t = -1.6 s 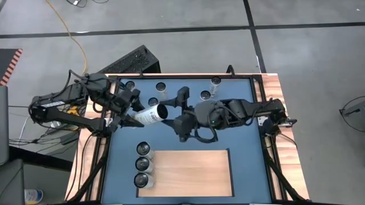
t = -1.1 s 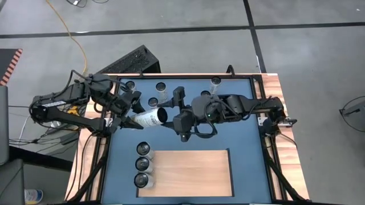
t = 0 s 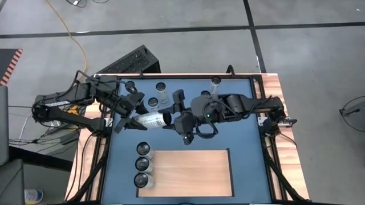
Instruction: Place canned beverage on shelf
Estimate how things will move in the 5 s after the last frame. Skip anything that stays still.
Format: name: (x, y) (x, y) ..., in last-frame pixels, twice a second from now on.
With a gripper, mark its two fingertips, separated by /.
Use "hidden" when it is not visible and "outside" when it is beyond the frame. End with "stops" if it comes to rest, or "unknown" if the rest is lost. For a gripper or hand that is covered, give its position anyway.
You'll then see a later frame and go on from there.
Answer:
white beverage can with dark lid: (152, 120) (154, 128) (155, 136) (156, 142) stops
robot's left gripper: (152, 119)/(147, 128) (154, 111)/(151, 122) (152, 105)/(150, 116) (144, 105)/(145, 115) (139, 107)/(140, 118) (140, 110)/(139, 121) (140, 118)/(136, 128) (145, 120)/(141, 130) (147, 125)/(143, 134) (149, 129)/(144, 138) (151, 131)/(147, 139)
robot's right gripper: (162, 123)/(160, 112) (169, 115)/(168, 110) (176, 104)/(177, 100) (183, 115)/(184, 102) (178, 111)/(180, 100) (179, 118)/(179, 108) (184, 119)/(182, 109) (186, 119)/(185, 109) (184, 119)/(183, 109) stops

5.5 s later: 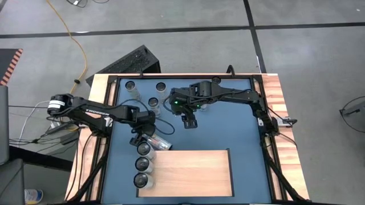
white beverage can with dark lid: (158, 142) (156, 138) (155, 133) (153, 128) (152, 122) (152, 121) (152, 121) (151, 120) (152, 117) (146, 106) (126, 94)
robot's left gripper: (149, 133)/(145, 141) (147, 130)/(143, 138) (147, 124)/(145, 131) (143, 118)/(141, 125) (143, 112)/(142, 122) (146, 112)/(144, 124) (143, 116)/(141, 126) (144, 117)/(143, 125) (146, 115)/(146, 124) (145, 107)/(146, 115) (135, 97)/(136, 107)
robot's right gripper: (182, 119)/(181, 108) (182, 119)/(181, 108) (182, 117)/(180, 107) (181, 115)/(180, 105) (182, 116)/(181, 105) (182, 116)/(181, 106) (182, 117)/(181, 106) (184, 119)/(182, 109) (185, 118)/(184, 107) (177, 113)/(175, 101) (157, 105)/(157, 90)

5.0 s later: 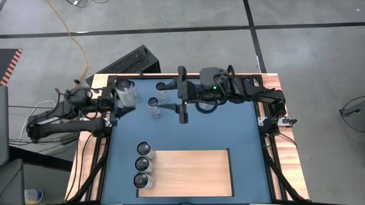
white beverage can with dark lid: (126, 94) (128, 90) (130, 86) (132, 84) (137, 85) (137, 86) (138, 90) (151, 91) (170, 158) (164, 183) (170, 182)
robot's left gripper: (135, 97)/(136, 107) (132, 81)/(137, 89) (134, 80)/(140, 89) (136, 81)/(142, 90) (139, 82)/(146, 91) (141, 83)/(147, 93) (142, 85)/(149, 99) (140, 101)/(138, 117) (136, 108)/(130, 124) (135, 105)/(128, 120) (134, 105)/(128, 120)
robot's right gripper: (157, 105)/(157, 90) (141, 89)/(147, 76) (134, 80)/(141, 70) (131, 86)/(139, 71) (132, 84)/(140, 69) (133, 81)/(139, 72) (133, 85)/(138, 75) (147, 93)/(148, 82) (169, 164)/(162, 152) (163, 193)/(158, 180) (173, 191)/(167, 180)

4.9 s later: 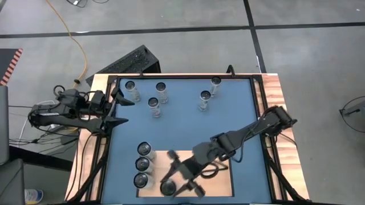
white beverage can with dark lid: (169, 186) (172, 170) (168, 176) (164, 180) (164, 182) (163, 181) (164, 183) (163, 180) stops
robot's right gripper: (170, 196)/(163, 185) (175, 174)/(170, 162) (167, 183)/(163, 170) (165, 188)/(160, 176) (163, 190)/(158, 178) (162, 189)/(157, 178) (164, 191)/(158, 180) (163, 188)/(157, 177) stops

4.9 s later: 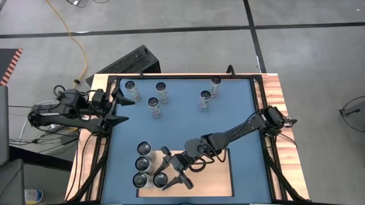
robot's left gripper: (135, 104)/(129, 118) (135, 104)/(129, 118) (136, 102)/(132, 116) (137, 96)/(138, 110) (135, 91)/(139, 104) (139, 89)/(143, 103) stops
robot's right gripper: (162, 188)/(155, 177) (162, 188)/(154, 174) (169, 182)/(161, 167) (170, 134)/(169, 118) (168, 100)/(169, 87) (160, 95)/(164, 85) (160, 88)/(165, 79) (159, 90)/(164, 81) (158, 91)/(164, 81) (159, 90)/(164, 82) (161, 89)/(163, 85)

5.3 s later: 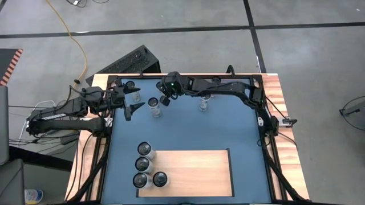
robot's left gripper: (141, 90)/(145, 103) (141, 90)/(145, 103) (141, 90)/(145, 103) (141, 90)/(145, 103) (141, 90)/(145, 103) (141, 91)/(145, 104) (141, 91)/(145, 104) (141, 91)/(145, 104) (141, 91)/(145, 103) (145, 93)/(148, 107) (157, 99)/(157, 114)
robot's right gripper: (161, 89)/(162, 88) (158, 98)/(162, 90) (158, 98)/(164, 87) (158, 94)/(164, 83) (157, 91)/(164, 80) (158, 92)/(164, 82) (158, 92)/(165, 83) (160, 91)/(165, 86) (168, 87)/(173, 81) (176, 87)/(183, 81) (176, 99)/(183, 91)

